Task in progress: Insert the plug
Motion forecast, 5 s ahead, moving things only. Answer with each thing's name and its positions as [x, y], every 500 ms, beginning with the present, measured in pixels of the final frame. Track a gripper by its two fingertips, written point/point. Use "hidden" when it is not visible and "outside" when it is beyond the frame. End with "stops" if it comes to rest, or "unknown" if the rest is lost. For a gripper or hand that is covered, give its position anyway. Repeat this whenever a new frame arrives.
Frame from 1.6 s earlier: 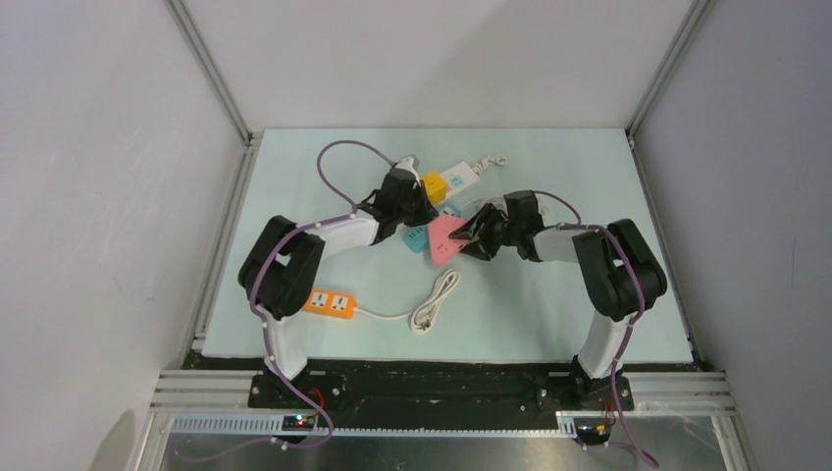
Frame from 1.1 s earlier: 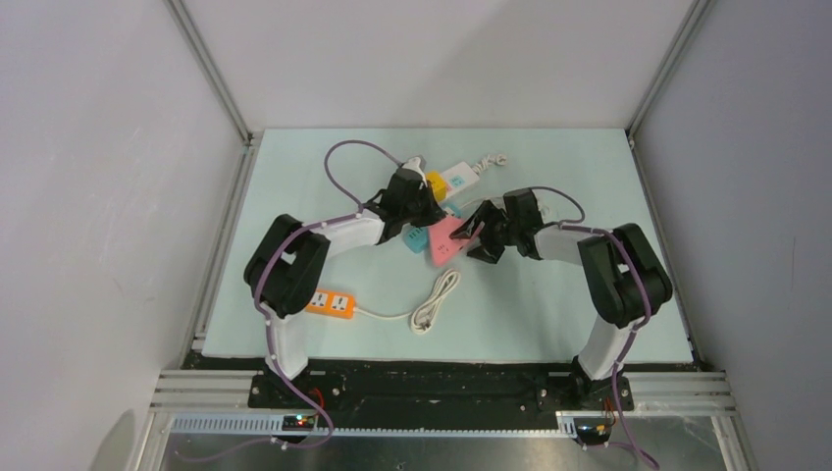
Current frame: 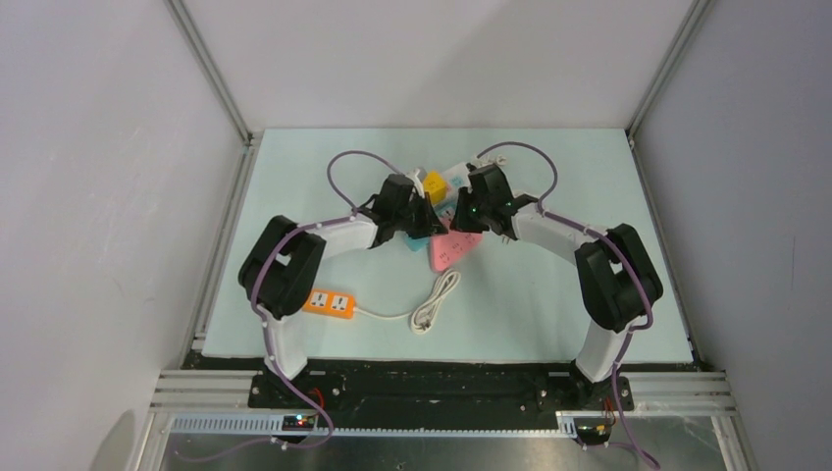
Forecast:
robot's left gripper: [446, 231]/[446, 231] [416, 233]/[420, 232] [415, 238]/[417, 237] [412, 231]/[414, 231] [409, 227]/[411, 226] [404, 230]/[406, 229] [390, 215]/[393, 214] [374, 219]/[378, 217] [368, 225]/[375, 222] [333, 248]/[362, 233] [232, 267]/[260, 239]
robot's right gripper: [452, 226]/[456, 227] [446, 225]/[459, 225] [435, 218]/[447, 216] [433, 217]/[443, 214] [426, 223]/[436, 219] [426, 225]/[433, 222] [426, 220]/[434, 218] [427, 216]/[441, 214] [424, 204]/[439, 203] [424, 201]/[458, 195] [353, 298]/[373, 270]

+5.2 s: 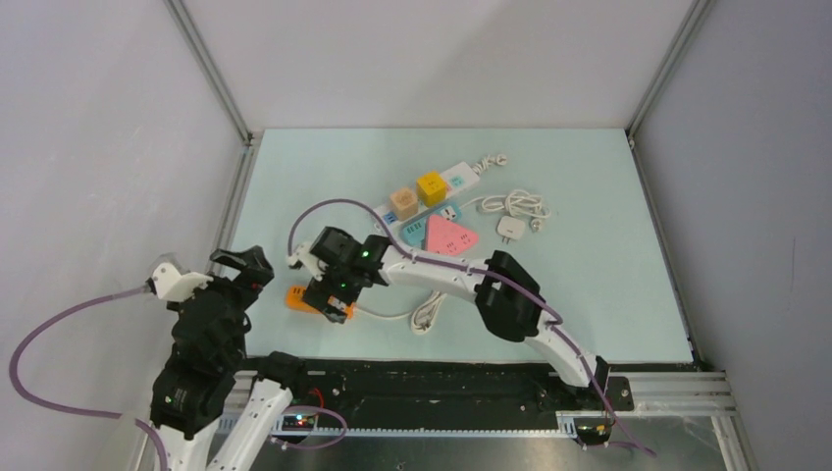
orange power strip: [320, 302] [320, 302] [363, 278] [371, 276] [378, 275] stops
white plug adapter: [511, 229] [511, 229] [511, 229] [511, 229] [511, 229] [511, 229] [511, 229] [511, 229] [484, 222] [458, 228] [444, 232]
robot's left gripper: [227, 275]/[256, 246] [231, 274]/[262, 246] [263, 264]/[298, 241] [280, 257]/[313, 236] [297, 260]/[330, 242] [304, 258]/[336, 241] [302, 255]/[334, 238] [309, 255]/[341, 240] [358, 243]/[388, 240] [403, 221]/[431, 225] [421, 221]/[437, 223]
robot's right gripper: [333, 317]/[348, 286] [337, 313]/[347, 289] [370, 295]/[385, 284] [376, 291]/[407, 274] [457, 196]/[492, 200] [496, 212]/[527, 223] [502, 217]/[531, 229] [505, 219]/[526, 229] [474, 209]/[495, 221] [427, 215]/[450, 225] [427, 212]/[449, 223]

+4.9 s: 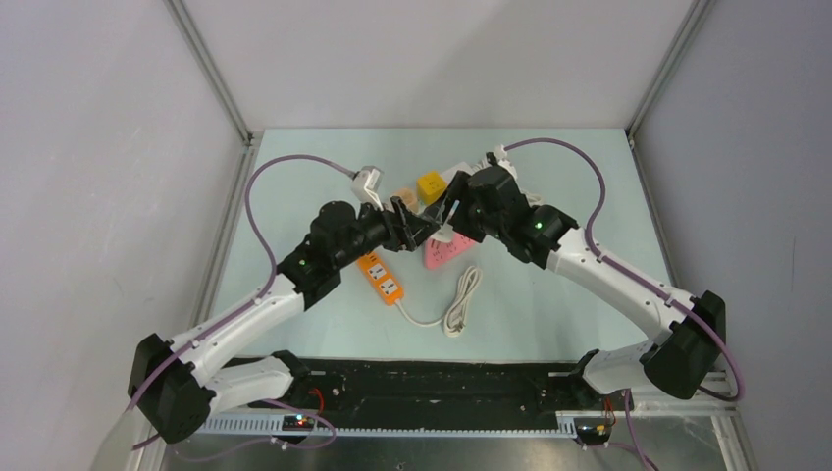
white plug adapter: [445, 232] [442, 232] [437, 233] [424, 246] [420, 258] [421, 267] [420, 270] [419, 271] [414, 261] stops
robot's left gripper: [418, 221]/[438, 224] [429, 222]/[438, 223] [433, 227]/[435, 228] [418, 239]/[420, 241] [418, 255]/[419, 257] [418, 261]/[420, 264] [419, 265]/[420, 268] [420, 268]/[421, 271] [411, 251]/[422, 277] [414, 265]/[421, 277] [416, 274]/[418, 278]
robot's right gripper: [427, 212]/[450, 223] [424, 212]/[446, 224] [420, 211]/[450, 219] [427, 239]/[442, 220] [424, 255]/[432, 232] [432, 268]/[430, 254] [426, 271]/[423, 260] [420, 282]/[417, 273] [417, 274]/[416, 270] [417, 271]/[417, 267] [418, 263]/[418, 259]

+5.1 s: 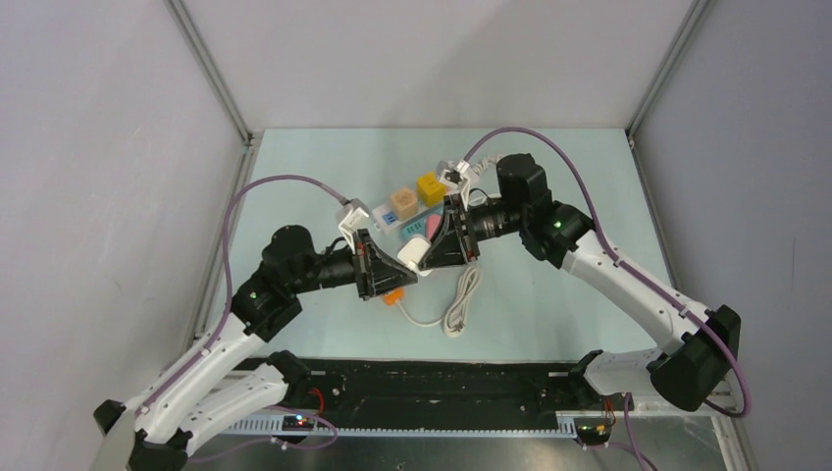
white plug adapter: [415, 254] [415, 251] [399, 246] hidden hidden hidden hidden hidden hidden hidden hidden
robot's left gripper: [417, 276]/[417, 277] [411, 266]/[422, 286] [340, 249]/[373, 253] [279, 260]/[318, 249] [250, 274]/[286, 253] [246, 276]/[281, 254] stops
robot's right gripper: [419, 264]/[418, 260] [419, 263]/[418, 259] [404, 252]/[406, 248] [385, 278]/[390, 274] [390, 283]/[394, 279] [387, 283]/[392, 279] [383, 283]/[387, 279] [385, 287]/[389, 284] stops

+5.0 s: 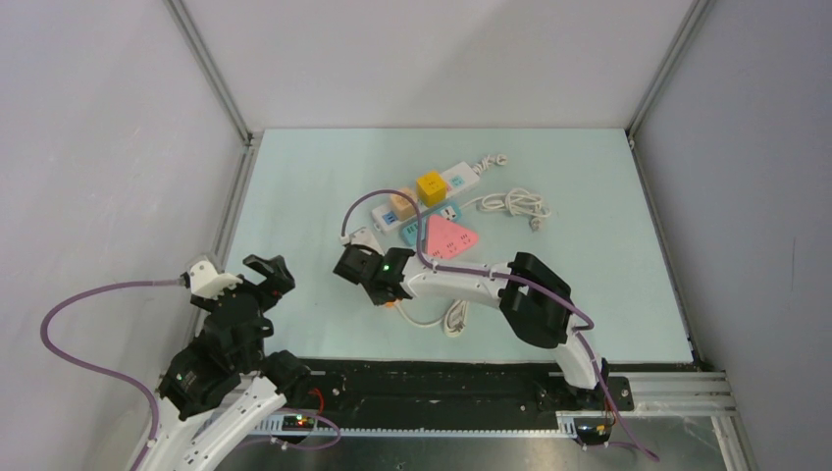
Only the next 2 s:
robot's left gripper: [244, 278]/[278, 256] [245, 278]/[279, 256] [245, 278]/[279, 256] [268, 271]/[306, 256] [283, 262]/[322, 255]
robot's right gripper: [384, 292]/[389, 289] [377, 298]/[396, 287] [372, 300]/[403, 281] [388, 258]/[427, 243] [551, 215]/[592, 223]

